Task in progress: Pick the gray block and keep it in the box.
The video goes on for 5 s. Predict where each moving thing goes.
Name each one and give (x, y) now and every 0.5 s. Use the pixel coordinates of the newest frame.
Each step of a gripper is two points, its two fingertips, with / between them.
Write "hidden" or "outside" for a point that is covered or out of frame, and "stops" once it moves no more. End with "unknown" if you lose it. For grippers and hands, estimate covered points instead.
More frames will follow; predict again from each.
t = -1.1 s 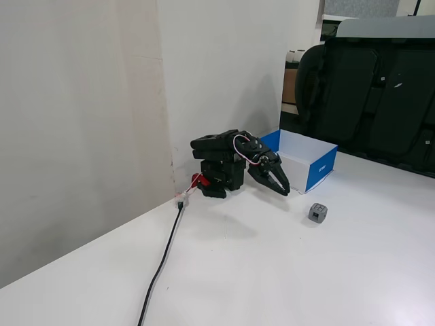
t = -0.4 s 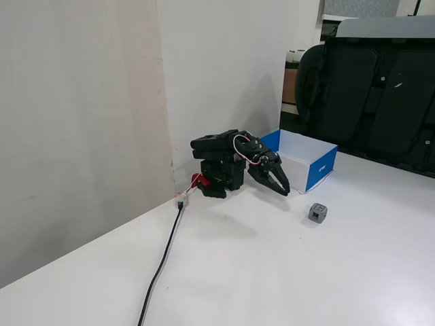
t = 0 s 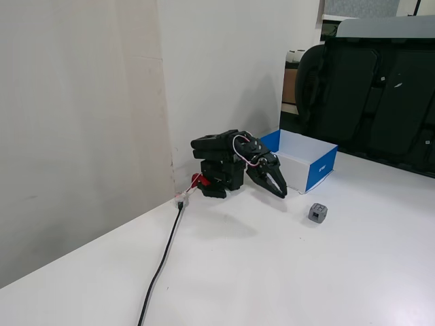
gray block: (317, 213) (317, 213) (317, 213) (317, 213) (317, 213) (314, 208) (316, 206) (315, 200) (318, 158) (302, 152) hidden
black robot gripper: (283, 198)/(286, 195) (290, 178)/(294, 175) (295, 185)/(303, 183) (299, 198)/(314, 199) (304, 212)/(324, 215) (305, 216)/(328, 220) (306, 206)/(335, 207) (307, 197)/(327, 199) (310, 160)/(325, 158) (297, 143)/(312, 132) (294, 150)/(307, 140)

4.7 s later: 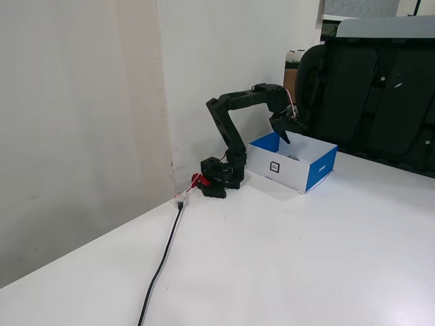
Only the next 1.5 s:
black robot gripper: (289, 143)/(306, 129) (298, 155)/(307, 147) (302, 168)/(305, 165) (290, 183)/(292, 179)

